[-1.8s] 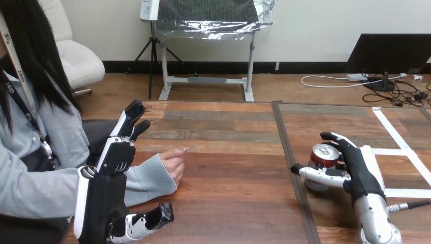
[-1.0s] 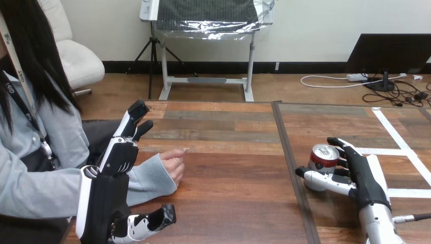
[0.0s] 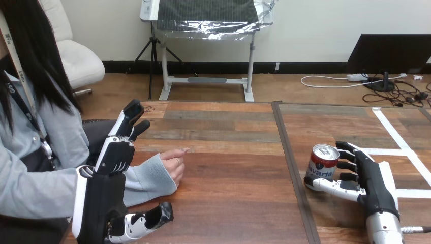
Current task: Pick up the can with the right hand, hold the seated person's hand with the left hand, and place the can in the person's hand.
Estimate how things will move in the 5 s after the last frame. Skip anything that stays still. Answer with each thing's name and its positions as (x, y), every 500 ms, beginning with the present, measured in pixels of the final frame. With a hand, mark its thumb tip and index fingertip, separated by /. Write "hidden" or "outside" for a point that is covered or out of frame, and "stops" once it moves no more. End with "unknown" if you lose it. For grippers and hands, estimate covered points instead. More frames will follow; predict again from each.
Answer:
right robot hand: (305, 180)/(336, 144) (310, 181)/(335, 148) (312, 178)/(335, 152) (313, 175)/(336, 153) (314, 174)/(338, 152) (313, 172)/(338, 148) (312, 171)/(341, 145) (312, 169)/(343, 142) (311, 169)/(342, 141) (309, 170)/(340, 140) (308, 172)/(338, 140)

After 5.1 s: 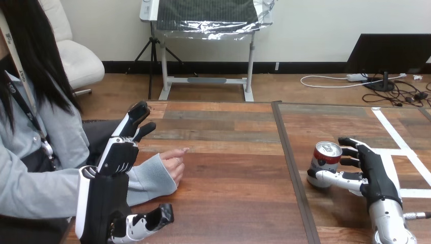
red and white Bavaria can: (325, 165) (325, 165) (325, 165) (325, 165) (325, 165) (327, 166) (328, 166) (328, 165) (328, 162) (325, 158) (322, 155)
left robot hand: (169, 211)/(144, 104) (170, 212)/(146, 104) (172, 213)/(148, 103) (172, 213)/(149, 103) (172, 213)/(150, 103) (176, 213)/(154, 104) (181, 213)/(156, 105) (182, 213)/(158, 106) (183, 209)/(158, 107) (190, 196)/(156, 108) (195, 189)/(154, 107)
right robot hand: (308, 172)/(338, 140) (307, 173)/(336, 142) (307, 174)/(334, 143) (308, 173)/(334, 145) (310, 172)/(336, 147) (312, 170)/(339, 149) (312, 169)/(341, 149) (312, 168)/(341, 148) (312, 166)/(341, 144) (309, 163)/(338, 140) (306, 161)/(335, 136)

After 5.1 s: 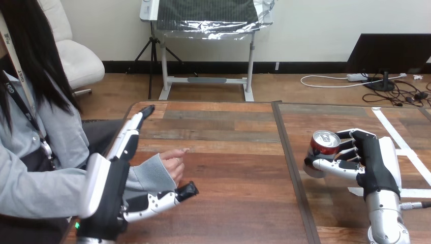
red and white Bavaria can: (321, 154) (318, 150) (316, 143) (314, 136) (313, 134) (312, 133) (311, 130) (310, 127) stops
left robot hand: (196, 188)/(153, 107) (177, 185)/(135, 104) (165, 182)/(132, 104) (154, 179)/(129, 103) (154, 186)/(138, 115) (157, 196)/(150, 131) (156, 203)/(152, 140) (156, 209)/(155, 149) (153, 212)/(154, 153) (149, 211)/(150, 156) (146, 208)/(149, 162)
right robot hand: (305, 160)/(334, 135) (302, 158)/(330, 129) (299, 151)/(328, 121) (297, 144)/(326, 113) (296, 143)/(324, 112) (296, 144)/(323, 111) (295, 141)/(321, 108) (294, 138)/(320, 104) stops
person's hand: (189, 150)/(183, 160) (189, 150)/(183, 160) (189, 150)/(183, 160) (189, 150)/(184, 160) (191, 153)/(183, 162) (194, 157)/(182, 164) (195, 158)/(183, 166) (195, 160)/(184, 167) (195, 160)/(184, 169) (197, 163)/(182, 171) (199, 171)/(183, 177)

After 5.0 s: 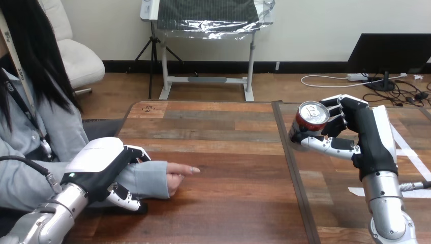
red and white Bavaria can: (309, 126) (306, 126) (302, 128) (298, 130) (294, 132) (289, 139) (282, 144) (275, 148) (273, 150) (264, 154) (252, 155)
left robot hand: (146, 208)/(149, 162) (147, 207)/(149, 164) (148, 208)/(149, 166) (148, 210)/(149, 169) (149, 212)/(149, 172) (150, 213)/(151, 174) (154, 213)/(155, 172) (158, 213)/(160, 169) (164, 210)/(164, 166) (167, 206)/(167, 161) (170, 204)/(170, 158)
right robot hand: (292, 138)/(319, 102) (290, 138)/(316, 102) (287, 140)/(312, 104) (284, 143)/(307, 106) (280, 145)/(303, 107) (275, 152)/(298, 114) (269, 157)/(291, 120) (262, 161)/(283, 124) (261, 163)/(280, 126) (251, 166)/(271, 129) (240, 168)/(258, 131)
person's hand: (199, 171)/(183, 177) (200, 171)/(184, 177) (199, 173)/(186, 180) (198, 175)/(189, 185) (197, 178)/(191, 189) (198, 178)/(204, 193) (202, 170)/(216, 199) (205, 162)/(227, 206) (209, 156)/(232, 202) (213, 152)/(237, 198) (214, 147)/(238, 194)

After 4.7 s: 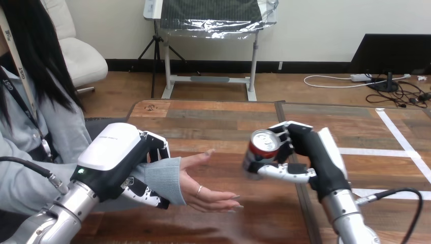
red and white Bavaria can: (261, 155) (246, 156) (232, 156) (222, 157) (219, 157) (217, 159) (217, 158) (218, 158) (218, 155) (219, 151) (219, 148)
left robot hand: (168, 205)/(168, 160) (171, 203)/(171, 157) (174, 201)/(173, 155) (176, 200)/(175, 153) (176, 200)/(176, 153) (176, 201)/(176, 154) (177, 201)/(177, 153) (178, 200)/(178, 152) (181, 198)/(180, 149) (187, 193)/(184, 143) (192, 189)/(194, 125)
right robot hand: (248, 167)/(268, 130) (234, 169)/(252, 131) (221, 171)/(236, 132) (211, 173)/(224, 133) (206, 176)/(219, 135) (203, 178)/(217, 138) (203, 177)/(217, 137) (203, 176)/(217, 136) (203, 174)/(216, 132) (202, 169)/(211, 123) (197, 179)/(220, 109)
person's hand: (214, 150)/(239, 196) (215, 145)/(236, 193) (215, 139)/(234, 189) (216, 136)/(231, 188) (216, 136)/(227, 190) (215, 137)/(224, 192) (215, 137)/(224, 192) (215, 135)/(225, 190) (216, 133)/(225, 188) (216, 130)/(226, 183) (216, 126)/(229, 164)

